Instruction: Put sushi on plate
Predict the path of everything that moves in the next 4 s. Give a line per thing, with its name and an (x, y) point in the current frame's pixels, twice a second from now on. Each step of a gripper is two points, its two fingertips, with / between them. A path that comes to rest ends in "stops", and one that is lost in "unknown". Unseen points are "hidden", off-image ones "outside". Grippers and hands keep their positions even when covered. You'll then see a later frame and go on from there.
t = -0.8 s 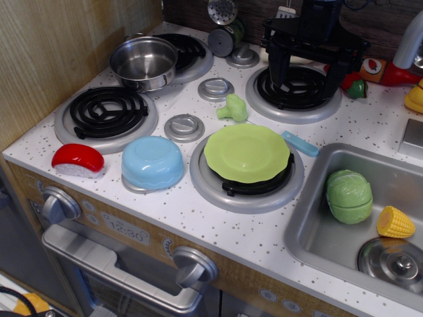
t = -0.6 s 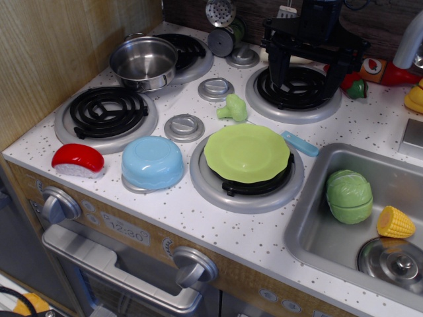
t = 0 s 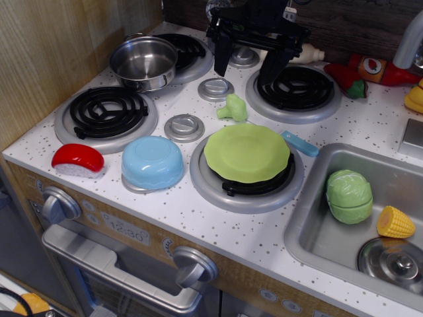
red and white sushi: (78, 160) (78, 160) (78, 160) (78, 160) (78, 160) (78, 160) (81, 159) (106, 139) (180, 116)
light blue bowl: (152, 162) (152, 162) (152, 162) (152, 162) (152, 162) (152, 162) (152, 162) (156, 169) (158, 172)
black robot gripper: (219, 74)/(264, 84) (171, 88)/(208, 88) (136, 117)/(162, 110) (101, 146)/(117, 132) (75, 166)/(86, 148) (63, 171)/(78, 153) (64, 169)/(78, 153) (89, 143)/(101, 131) (165, 116)/(176, 105)

